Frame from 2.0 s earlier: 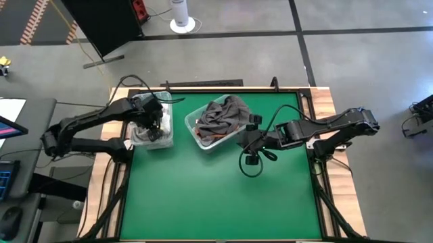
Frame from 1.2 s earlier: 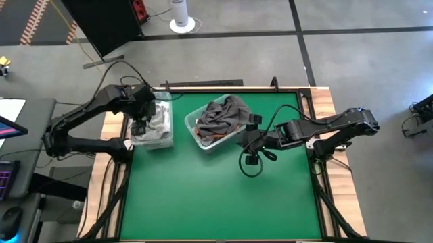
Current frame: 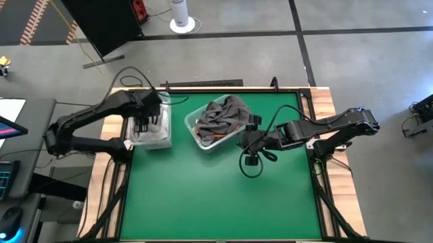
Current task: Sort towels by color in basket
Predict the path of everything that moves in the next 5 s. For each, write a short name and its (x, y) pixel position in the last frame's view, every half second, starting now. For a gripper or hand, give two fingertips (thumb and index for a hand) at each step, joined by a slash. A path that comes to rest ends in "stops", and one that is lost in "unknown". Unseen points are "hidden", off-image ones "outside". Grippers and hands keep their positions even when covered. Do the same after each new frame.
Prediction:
clear basket with dark towels: (219, 123) (219, 123) (219, 123) (219, 123) (229, 122) (239, 122) (228, 126) (224, 126) (223, 123) stops
gray towel: (223, 117) (223, 117) (223, 117) (223, 117) (233, 116) (244, 116) (232, 119) (226, 117) stops
robot's left gripper: (145, 107)/(145, 118) (155, 113)/(155, 123) (153, 120)/(154, 130) (151, 101)/(153, 112) stops
robot's right gripper: (236, 144)/(237, 134) (236, 144)/(237, 134) (225, 143)/(227, 133) (210, 151)/(209, 142) (219, 146)/(218, 142) (235, 142)/(234, 139) (237, 148)/(236, 148) (238, 143)/(237, 142) (239, 137)/(236, 136) (244, 135)/(234, 131) (249, 142)/(244, 130)

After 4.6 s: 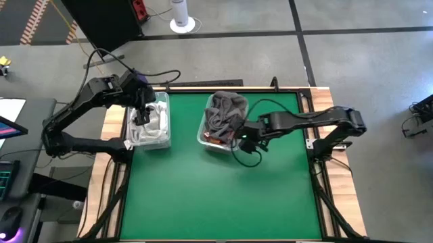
robot's left gripper: (150, 99)/(153, 109) (150, 98)/(152, 109) (151, 101)/(152, 112) (150, 104)/(151, 114) (155, 104)/(157, 116) (155, 121)/(156, 132) (172, 131)/(172, 142) (174, 141)/(174, 151) (174, 152)/(172, 161) (173, 157)/(170, 166) (173, 157)/(171, 165)
robot's right gripper: (244, 135)/(235, 129) (243, 149)/(237, 138) (230, 160)/(224, 153) (236, 150)/(232, 146) (238, 140)/(238, 134) (260, 129)/(261, 124) (272, 124)/(273, 120) (282, 120)/(284, 116) (278, 126)/(279, 121) stops

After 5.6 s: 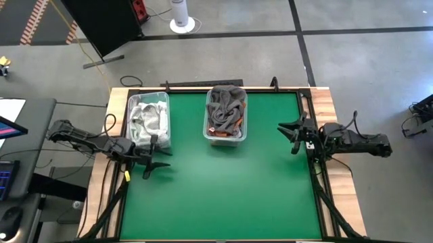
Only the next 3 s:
human hand: outside (0, 237)/(3, 221) (0, 224)/(11, 209) (0, 226)/(4, 211) stops

